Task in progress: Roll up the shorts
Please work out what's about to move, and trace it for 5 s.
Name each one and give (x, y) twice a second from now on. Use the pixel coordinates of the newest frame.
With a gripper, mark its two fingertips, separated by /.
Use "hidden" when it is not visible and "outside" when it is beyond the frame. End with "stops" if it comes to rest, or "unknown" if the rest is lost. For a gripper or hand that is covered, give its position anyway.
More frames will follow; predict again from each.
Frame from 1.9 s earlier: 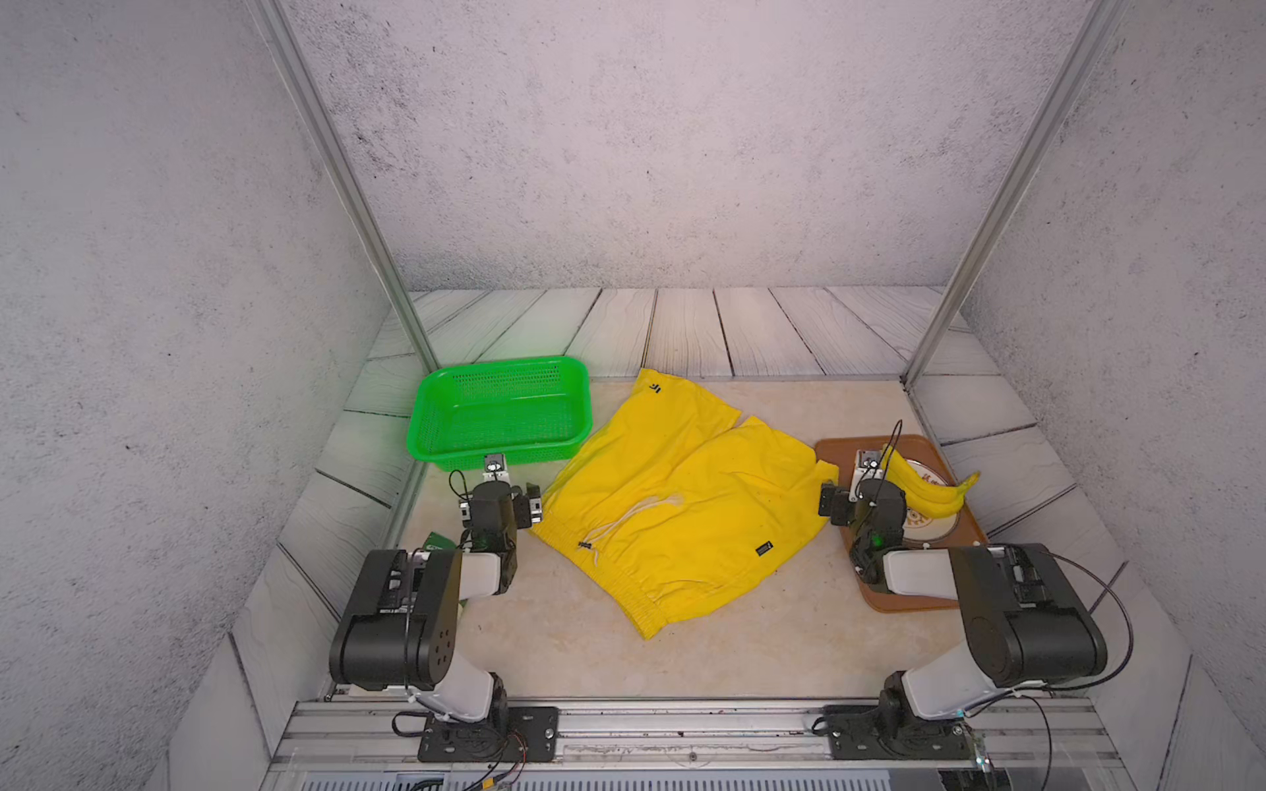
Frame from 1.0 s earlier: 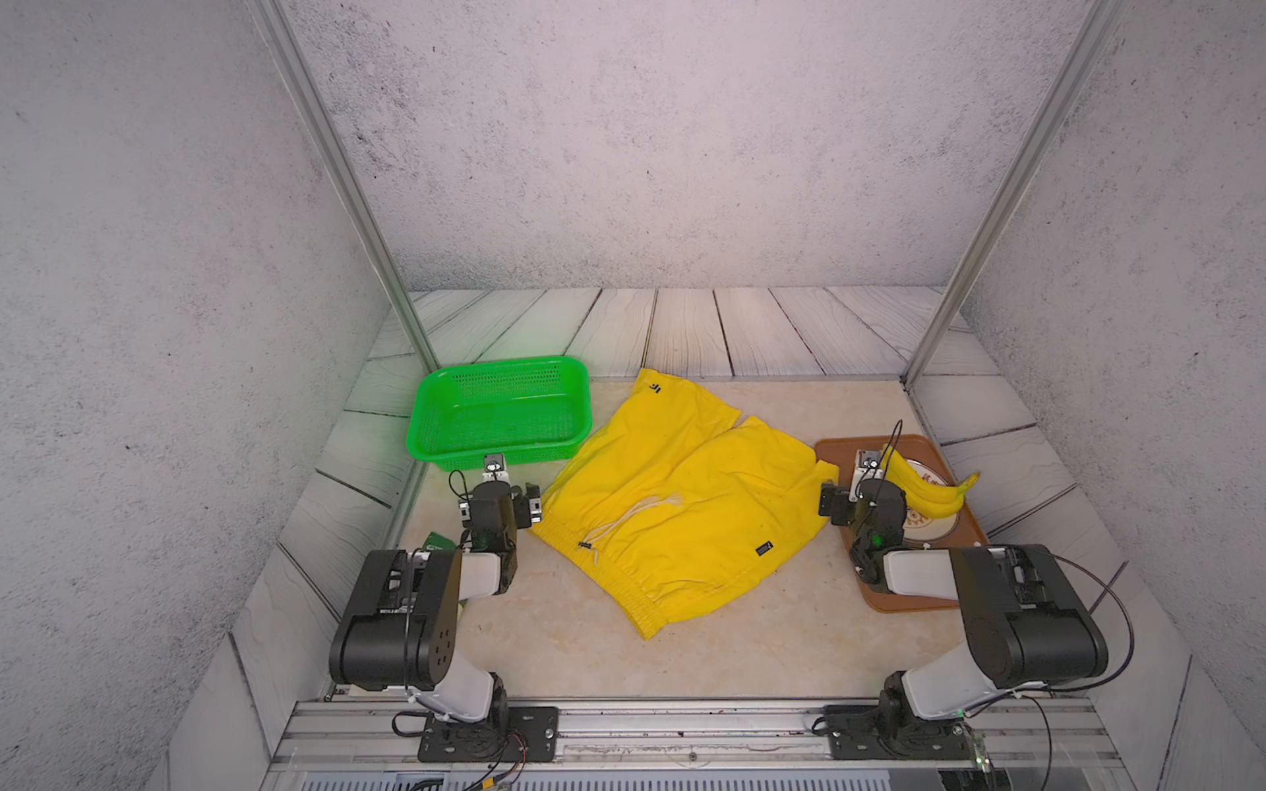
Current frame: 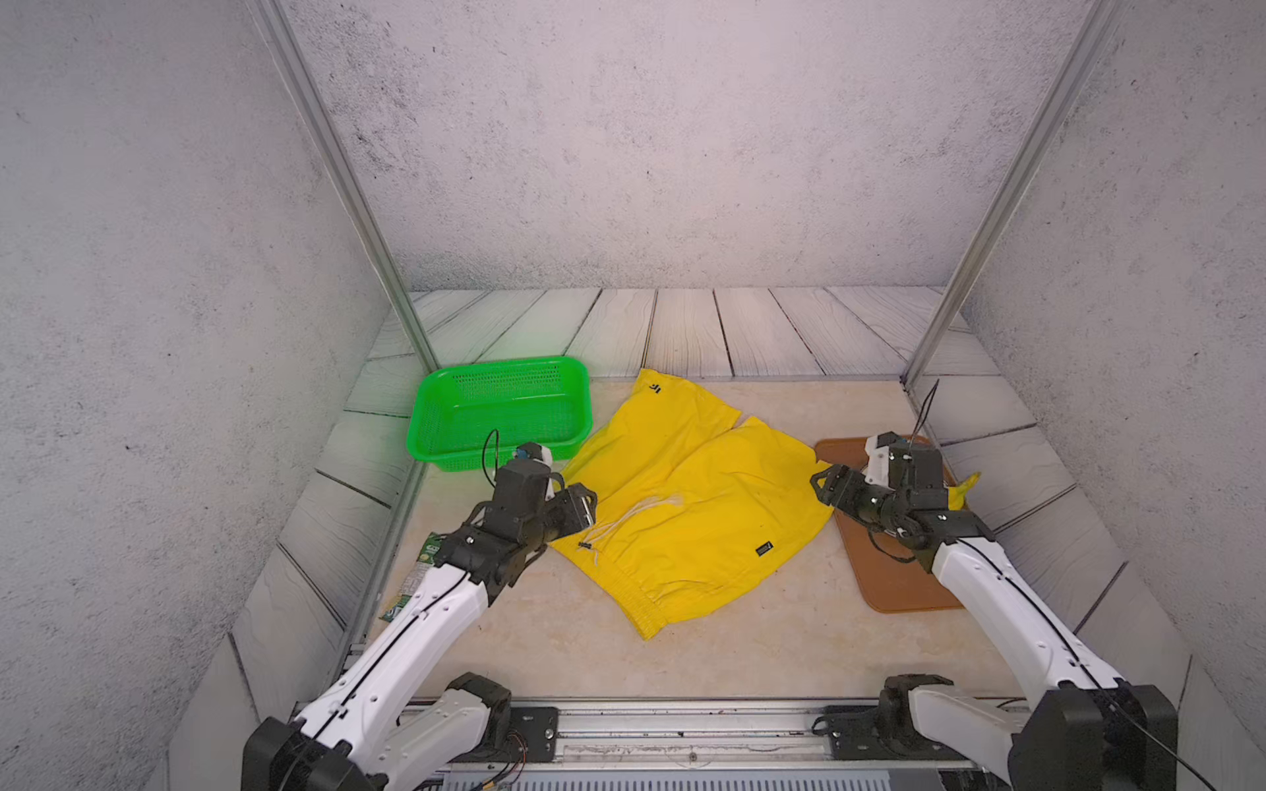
yellow shorts: (680, 502) (680, 502) (680, 501) (677, 503) (671, 512) (669, 512) (669, 512) (669, 504) (687, 502) (724, 510) (719, 510)
robot's left gripper: (565, 507)/(594, 496) (611, 613)/(645, 615) (633, 627)/(665, 637) (636, 620)/(637, 621) (587, 619)/(602, 622) (587, 634)/(615, 641) (609, 642)/(615, 644) (599, 620)/(600, 620) (625, 612)/(627, 613) (635, 619)/(636, 620) (602, 594)/(603, 594)
robot's right gripper: (813, 478)/(844, 497) (800, 518)/(827, 536) (797, 522)/(824, 540) (807, 493)/(837, 511) (807, 492)/(837, 507) (811, 510)/(832, 520) (819, 513)/(821, 514) (841, 492)/(843, 494) (874, 468)/(875, 470) (903, 432)/(905, 433) (825, 391)/(826, 393)

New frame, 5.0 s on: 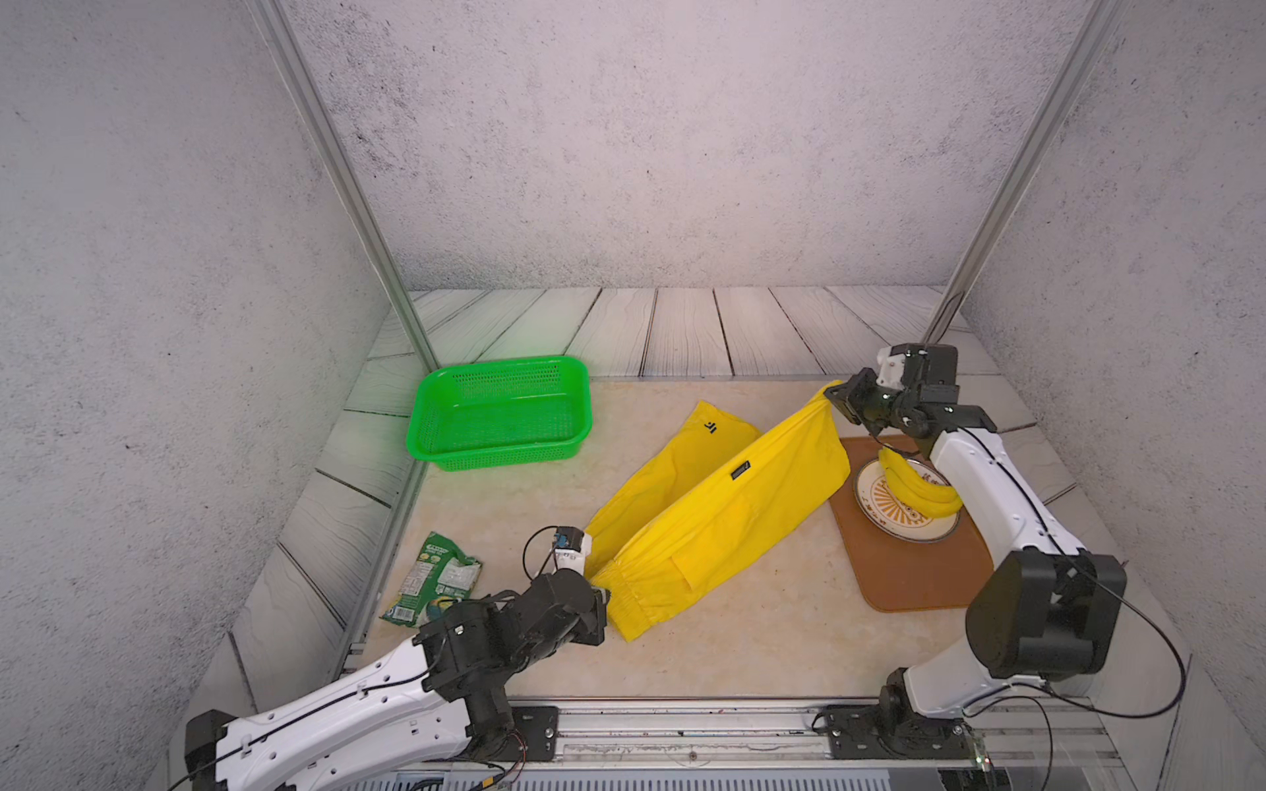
yellow shorts: (720, 510) (712, 507) (709, 508) (705, 508) (702, 508) (699, 508) (682, 514) (668, 520) (694, 513) (685, 496) (703, 483)
robot's left gripper: (604, 596)/(605, 596) (576, 566)/(578, 566) (572, 567)/(574, 567) (536, 586)/(567, 572) (536, 561)/(572, 546) (562, 545)/(563, 544) (546, 556)/(546, 556) (539, 587)/(539, 586) (574, 571)/(574, 571) (584, 579)/(584, 579) (637, 576)/(637, 576)
robot's right gripper: (830, 392)/(831, 393) (788, 394)/(789, 395) (766, 399)/(767, 401) (752, 385)/(768, 399) (760, 406)/(778, 418) (748, 467)/(766, 477) (739, 481)/(758, 491) (738, 489)/(756, 499) (747, 514)/(767, 523) (733, 500)/(751, 509) (741, 472)/(761, 479)

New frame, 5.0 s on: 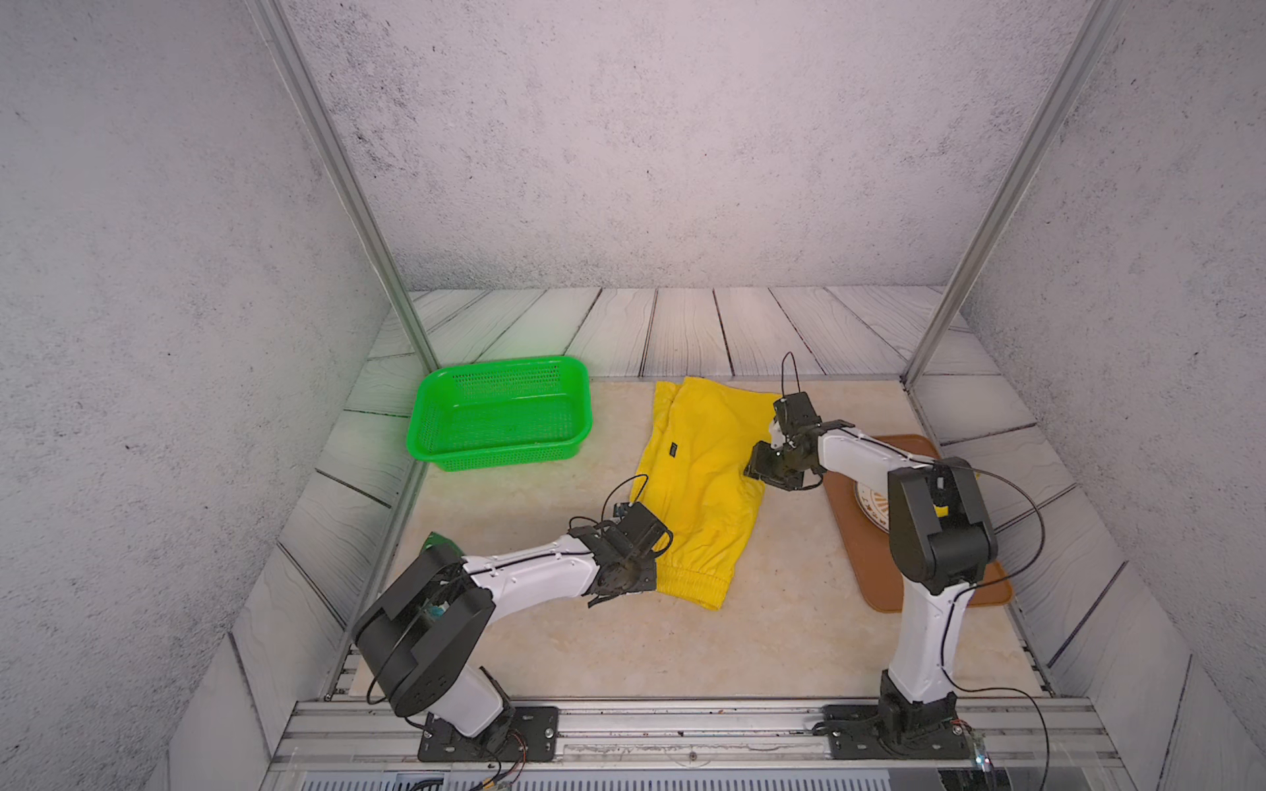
robot's left gripper: (637, 578)/(637, 578) (598, 569)/(631, 567) (600, 587)/(635, 584) (626, 583)/(630, 582) (629, 584)/(633, 583) (632, 581)/(636, 580) (631, 577)/(635, 575) (624, 574)/(629, 571) (592, 579)/(618, 562) (581, 582)/(609, 565) (571, 581)/(578, 576)
robot's right gripper: (743, 473)/(763, 480) (702, 526)/(721, 526) (695, 593)/(708, 593) (690, 590)/(708, 590) (688, 600)/(726, 573) (671, 624)/(701, 579) (668, 607)/(696, 573) (679, 591)/(685, 583) (669, 606)/(673, 598) (663, 604)/(667, 597) (652, 595)/(656, 593)

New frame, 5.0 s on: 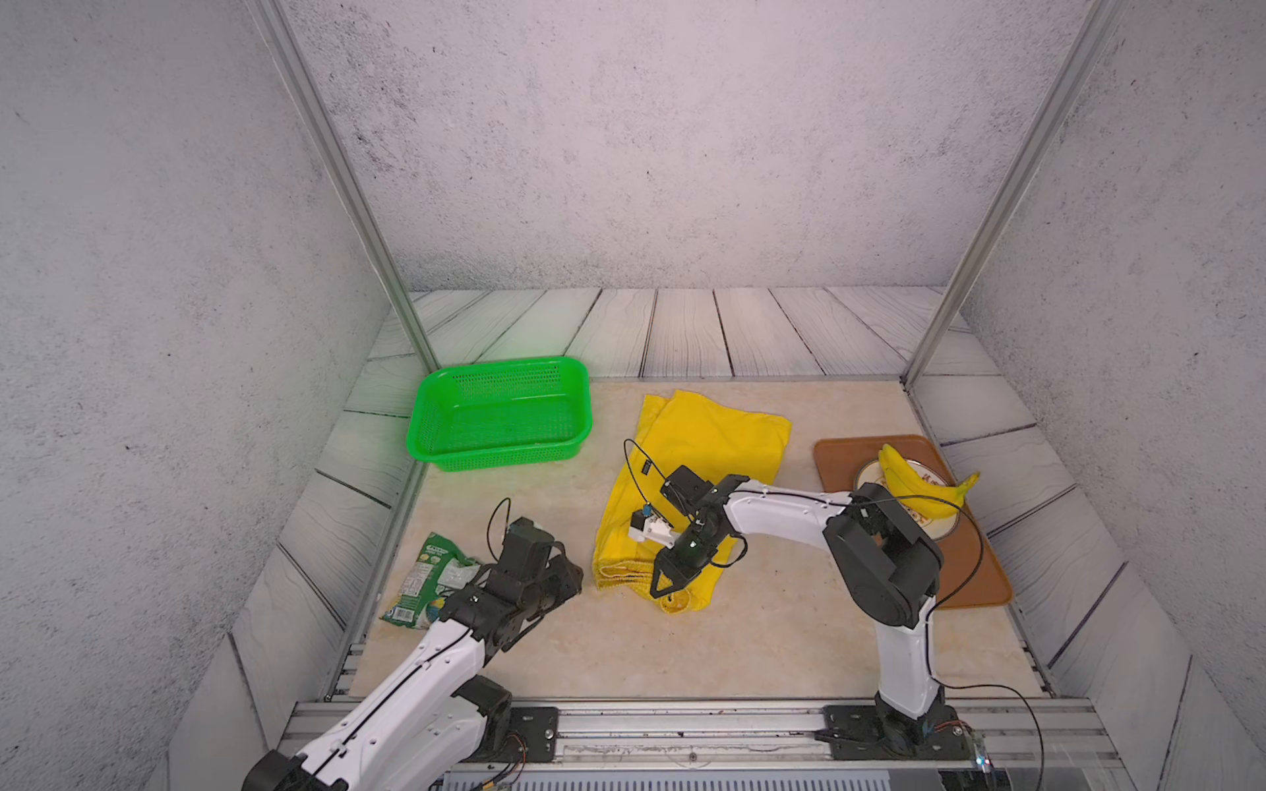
yellow shorts: (690, 492) (691, 492) (699, 489) (704, 487) (710, 485) (715, 482) (716, 479) (716, 479) (711, 475) stops
robot's left gripper: (570, 578)/(580, 572) (575, 594)/(594, 583) (590, 572)/(615, 558) (603, 552)/(628, 540) (611, 541)/(634, 531) (616, 534)/(628, 529) (619, 531)/(626, 527) (620, 531)/(626, 528) (619, 530)/(624, 527) (592, 547)/(615, 533) (606, 537)/(609, 536)
robot's right gripper: (653, 596)/(657, 593) (652, 590)/(655, 589) (651, 583)/(655, 583) (650, 579)/(654, 579) (659, 570)/(670, 569) (683, 571)/(697, 561) (655, 588)/(671, 559) (665, 587)/(679, 559) (671, 565)/(675, 558) (664, 576)/(668, 570) (654, 591)/(667, 572)

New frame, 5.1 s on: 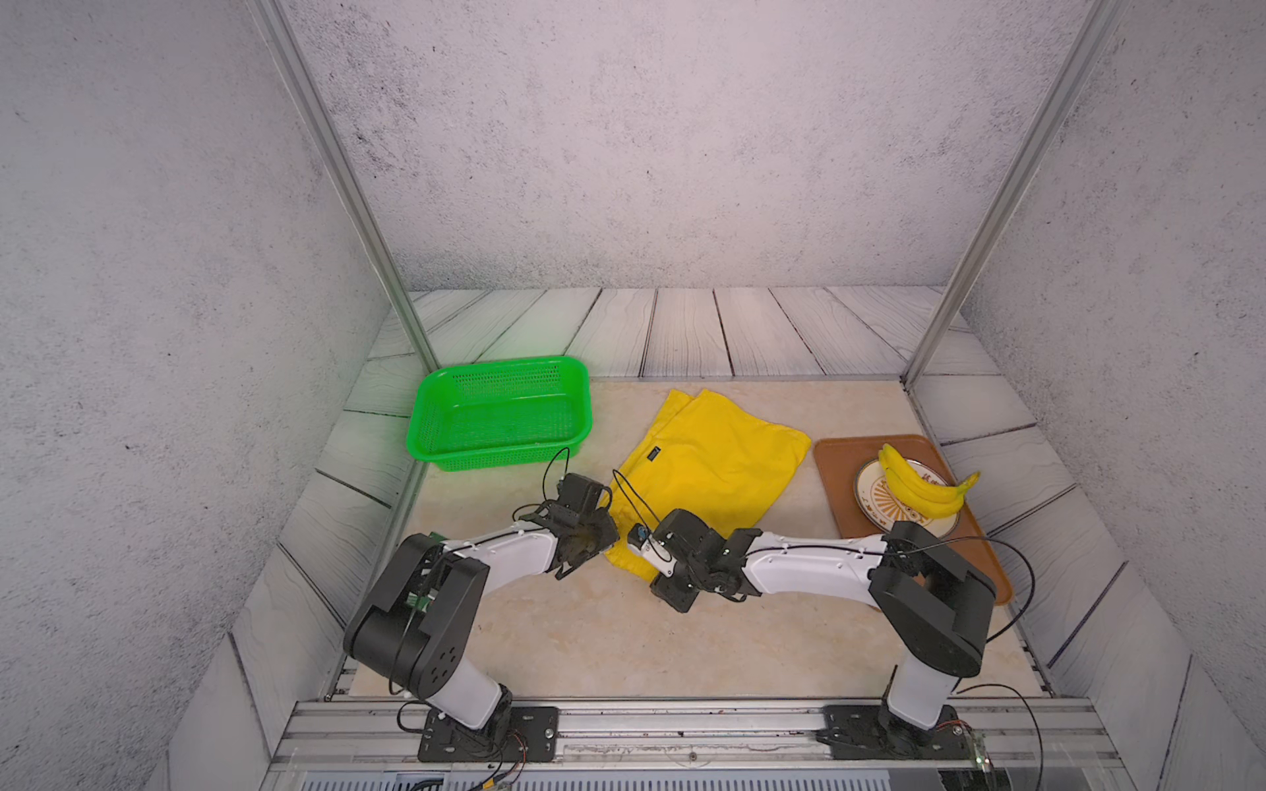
robot's left gripper: (606, 537)/(609, 536) (606, 537)/(610, 535) (606, 537)/(610, 535) (592, 542)/(607, 530) (559, 540)/(587, 519) (555, 568)/(583, 548) (582, 536)/(610, 517) (604, 509)/(632, 493) (610, 508)/(637, 493) (616, 511)/(643, 497) (618, 514)/(644, 501)
robot's right gripper: (653, 594)/(667, 573) (655, 585)/(675, 553) (653, 582)/(672, 551) (651, 571)/(654, 566) (643, 580)/(647, 577) (650, 563)/(652, 564) (661, 549)/(662, 551) (673, 538)/(674, 541) (695, 535)/(705, 543) (680, 557)/(701, 541) (665, 572)/(688, 541)

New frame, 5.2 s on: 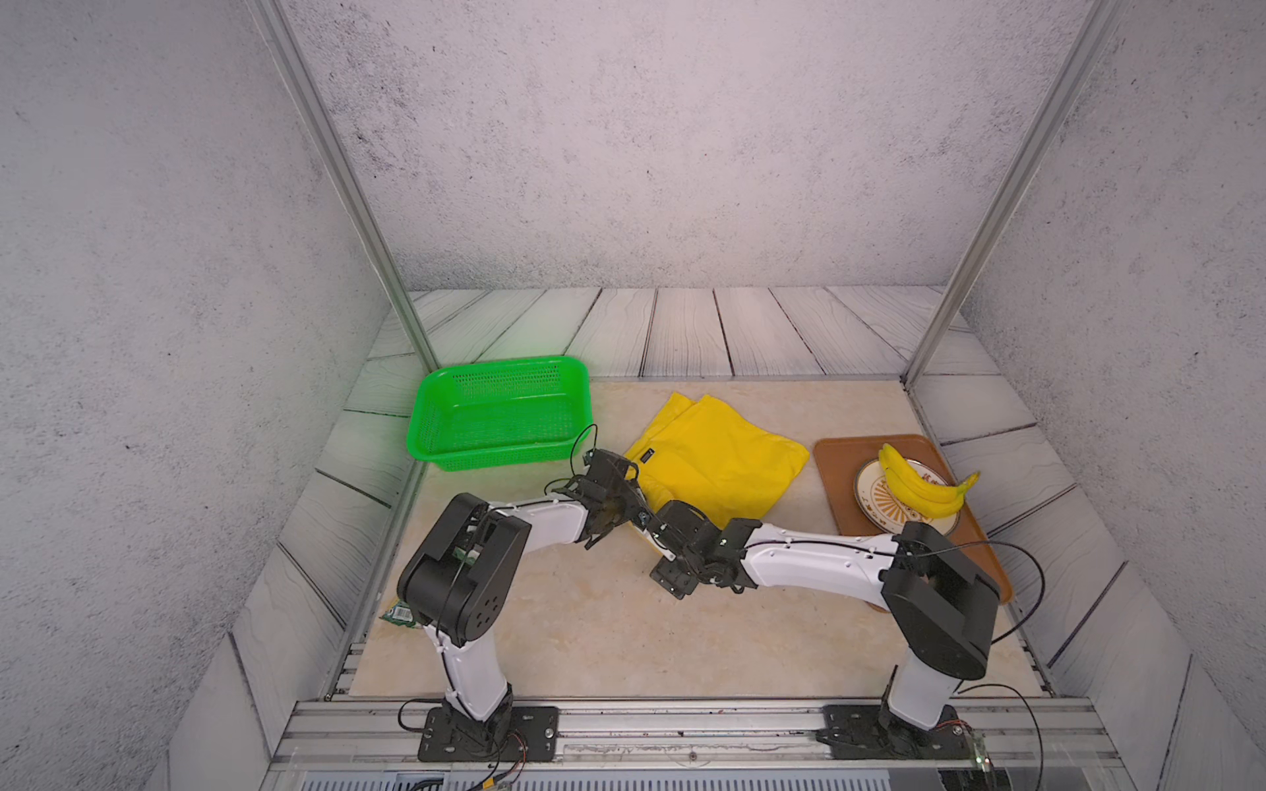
yellow shorts: (708, 477) (705, 475) (694, 475) (662, 494) (657, 500) (659, 497) (671, 492) stops
robot's left gripper: (618, 515)/(645, 501) (619, 516)/(645, 503) (609, 517)/(635, 502) (569, 535)/(598, 513) (550, 557)/(578, 536) (570, 542)/(598, 522) (590, 514)/(617, 497) (606, 503)/(632, 487) stops
robot's right gripper: (663, 571)/(688, 535) (666, 563)/(691, 527) (670, 544)/(676, 537) (645, 573)/(651, 567) (647, 578)/(651, 579) (655, 556)/(657, 561) (661, 549)/(663, 554) (675, 533)/(684, 546) (681, 551)/(704, 539) (655, 559)/(683, 522) (659, 561)/(680, 522)

